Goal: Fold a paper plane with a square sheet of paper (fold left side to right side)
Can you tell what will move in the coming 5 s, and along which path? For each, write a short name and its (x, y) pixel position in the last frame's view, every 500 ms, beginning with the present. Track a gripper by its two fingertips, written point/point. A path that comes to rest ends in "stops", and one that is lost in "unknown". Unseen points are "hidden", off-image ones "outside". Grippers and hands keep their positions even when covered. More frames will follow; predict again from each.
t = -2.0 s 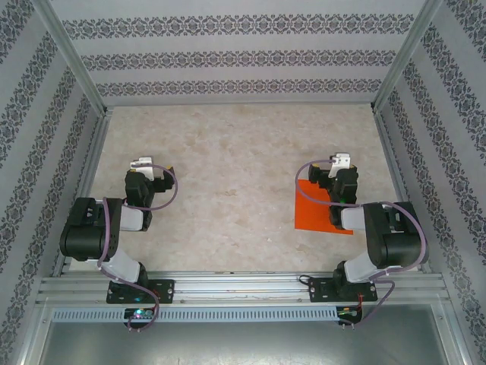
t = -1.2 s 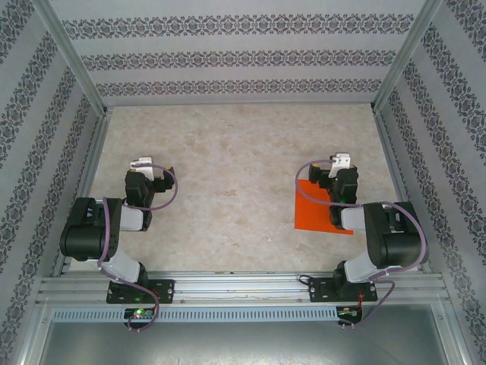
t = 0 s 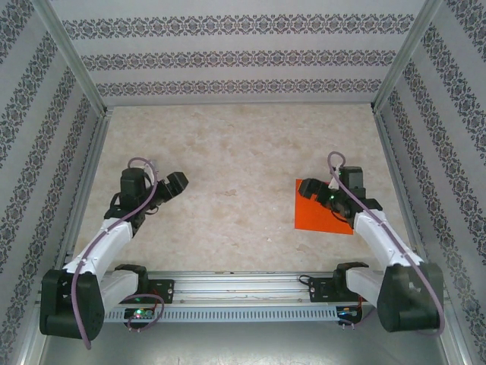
orange square paper sheet: (323, 206) (303, 200) (283, 194) (262, 193) (249, 194) (249, 194) (250, 193) (253, 191) (253, 189) (255, 181) (257, 174)
robot's left gripper: (172, 187)/(186, 178) (190, 196)/(203, 190) (185, 196)/(199, 189) (182, 198)/(196, 190) (185, 199)/(196, 193) (222, 203)/(226, 200) (228, 203)/(231, 202) (231, 202)/(234, 200) (231, 202)/(234, 200) (225, 199)/(235, 195) (195, 178)/(211, 176)
robot's right gripper: (302, 187)/(323, 197) (292, 202)/(313, 211) (265, 196)/(286, 202) (227, 193)/(249, 200) (221, 194)/(243, 200) (254, 177)/(278, 179) (254, 180)/(278, 181) (251, 182)/(275, 182) (250, 189)/(268, 187) (249, 195)/(256, 195) (253, 179)/(257, 179)

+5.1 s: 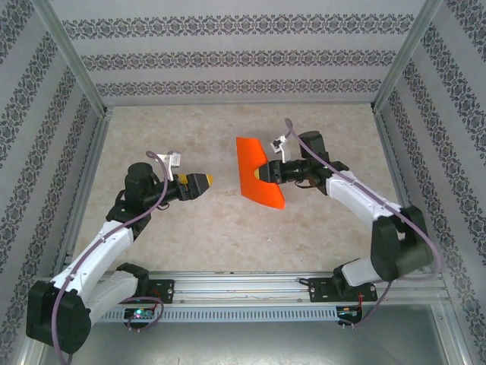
orange square paper sheet: (257, 173) (247, 174) (238, 173) (242, 177) (243, 189) (240, 201) (239, 207) (245, 205) (249, 204) stops
robot's left gripper: (198, 177)/(212, 178) (211, 165)/(218, 174) (224, 167)/(225, 171) (226, 170)/(226, 171) (223, 202)/(224, 202) (221, 206)/(221, 206) (222, 204)/(225, 202) (231, 198)/(239, 195) (241, 202)/(246, 199) stops
robot's right gripper: (254, 174)/(258, 174) (253, 176)/(254, 174) (243, 177)/(244, 175) (255, 166)/(265, 162) (268, 178)/(277, 180) (262, 202)/(262, 202) (264, 203)/(264, 203) (262, 203)/(262, 203) (262, 203)/(262, 203) (261, 202)/(261, 202) (263, 193)/(271, 196)

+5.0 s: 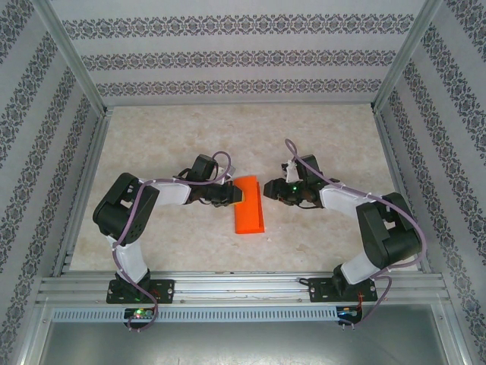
robot's left gripper: (243, 201)/(245, 200) (243, 201)/(245, 200) (238, 195)/(245, 193) (231, 203)/(242, 201) (236, 204)/(246, 202) stops
robot's right gripper: (263, 193)/(271, 196) (252, 200)/(257, 203) (255, 198)/(255, 198) (256, 201)/(256, 201) (256, 203)/(256, 203) (256, 203)/(259, 204) (274, 195)/(282, 198) (278, 196)/(286, 200) (277, 198)/(285, 201) (271, 201)/(279, 205) (270, 201)/(278, 205)

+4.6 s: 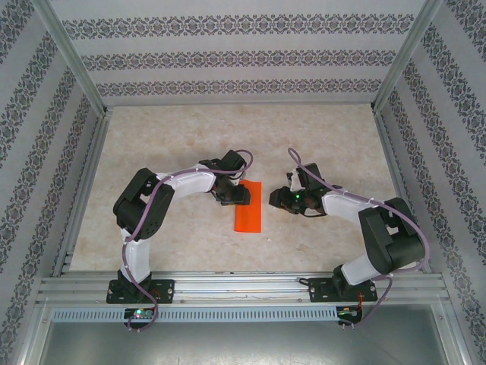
robot's right gripper: (270, 202)/(278, 205) (270, 201)/(278, 204) (270, 201)/(278, 204) (270, 201)/(278, 204) (270, 200)/(278, 204) (269, 201)/(277, 204) (266, 201)/(274, 204) (266, 201)/(274, 204) (266, 200)/(274, 203) (265, 199)/(273, 202) (254, 205)/(257, 206)

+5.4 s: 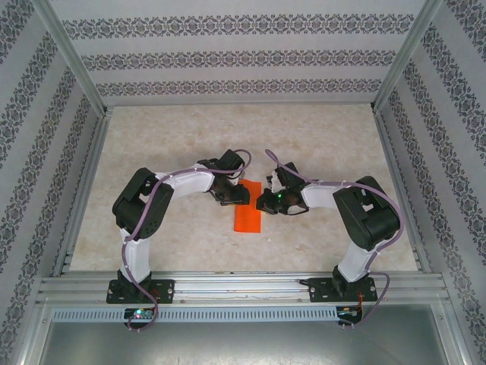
robot's left gripper: (236, 205)/(246, 205) (222, 202)/(237, 202) (244, 203)/(246, 203) (239, 210)/(241, 210) (231, 210)/(231, 210) (243, 208)/(243, 208) (242, 212)/(242, 212) (242, 212)/(242, 212) (242, 212)/(242, 212) (242, 212)/(242, 212) (238, 222)/(238, 222)
robot's right gripper: (256, 209)/(257, 209) (257, 209)/(257, 209) (257, 209)/(257, 209) (258, 209)/(258, 209) (258, 209)/(258, 209) (258, 209)/(258, 209) (258, 209)/(258, 209) (254, 199)/(254, 199) (245, 200)/(245, 200) stops

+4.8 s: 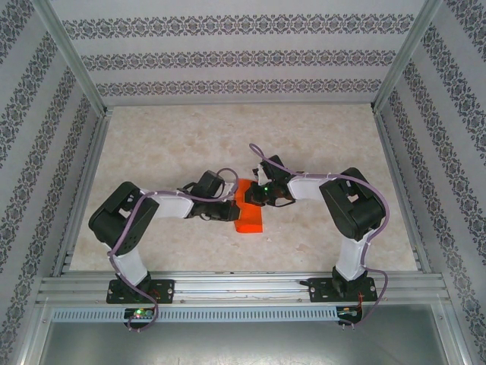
robot's left gripper: (239, 218)/(240, 218) (235, 228)/(235, 228) (236, 232)/(236, 232) (236, 236)/(236, 236) (230, 224)/(230, 224) (241, 216)/(241, 216) (243, 218)/(244, 218) (244, 218)/(244, 218) (244, 218)/(245, 218) (247, 211)/(247, 211) (246, 208)/(246, 208)
robot's right gripper: (247, 201)/(247, 201) (246, 201)/(246, 201) (246, 202)/(246, 202) (246, 202)/(246, 202) (246, 202)/(246, 202) (246, 201)/(246, 201) (247, 201)/(247, 201) (252, 193)/(252, 193) (255, 219)/(255, 219) stops

